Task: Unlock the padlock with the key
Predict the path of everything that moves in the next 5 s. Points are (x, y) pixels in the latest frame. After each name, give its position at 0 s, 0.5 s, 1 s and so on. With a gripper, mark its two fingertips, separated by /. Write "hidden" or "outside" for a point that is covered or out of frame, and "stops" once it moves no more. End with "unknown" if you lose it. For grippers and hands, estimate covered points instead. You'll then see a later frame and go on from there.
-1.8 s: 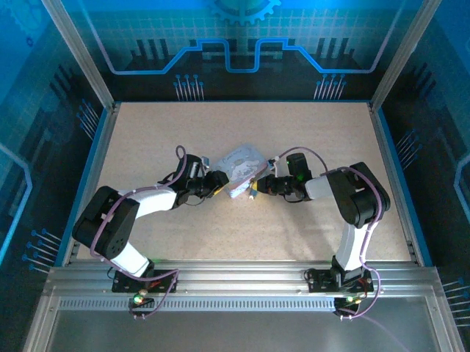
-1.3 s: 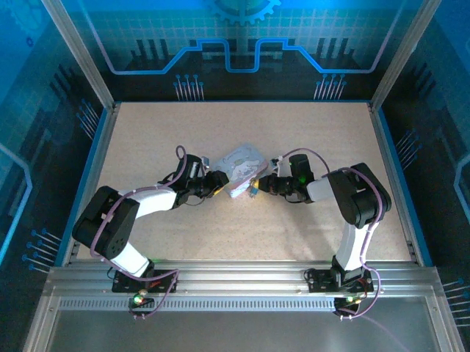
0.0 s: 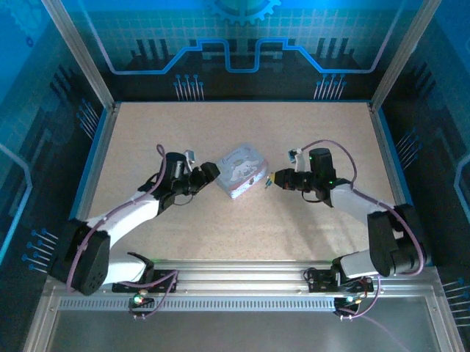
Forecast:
small blue padlock with key: (269, 181) (283, 194) (288, 216) (286, 226) (285, 227) stops
robot's left gripper: (207, 181)/(218, 172) (187, 173)/(201, 164) (177, 176)/(193, 167) (175, 178)/(192, 167) (174, 178)/(192, 168) (174, 179)/(192, 168) (174, 179)/(192, 168) (174, 179)/(192, 168) (174, 181)/(192, 170) (173, 178)/(191, 168) (166, 174)/(187, 164)
robot's right gripper: (272, 178)/(272, 178) (286, 190)/(286, 190) (291, 213)/(291, 213) (288, 221)/(288, 221) (287, 222)/(287, 222) (284, 223)/(284, 223) (281, 222)/(281, 222) (279, 221)/(281, 221) (280, 221)/(283, 221) (282, 207)/(287, 208) (295, 186)/(301, 186)

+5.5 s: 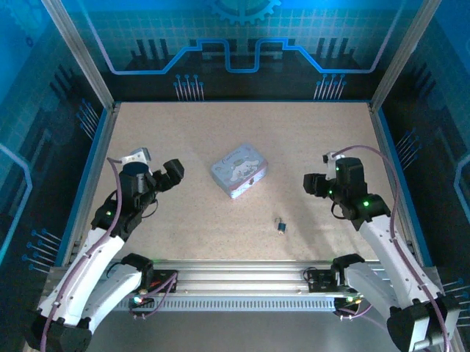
robot's left gripper: (153, 173)/(176, 163) (148, 174)/(173, 163) (145, 173)/(171, 163) (144, 173)/(169, 163) (142, 174)/(168, 163) (133, 172)/(159, 161) (125, 177)/(151, 167) (134, 174)/(160, 169) (144, 168)/(169, 167) (149, 163)/(173, 163) (154, 165)/(177, 165)
robot's right gripper: (308, 177)/(324, 177) (316, 174)/(344, 175) (315, 177)/(341, 176) (311, 171)/(337, 170) (306, 167)/(330, 165) stops

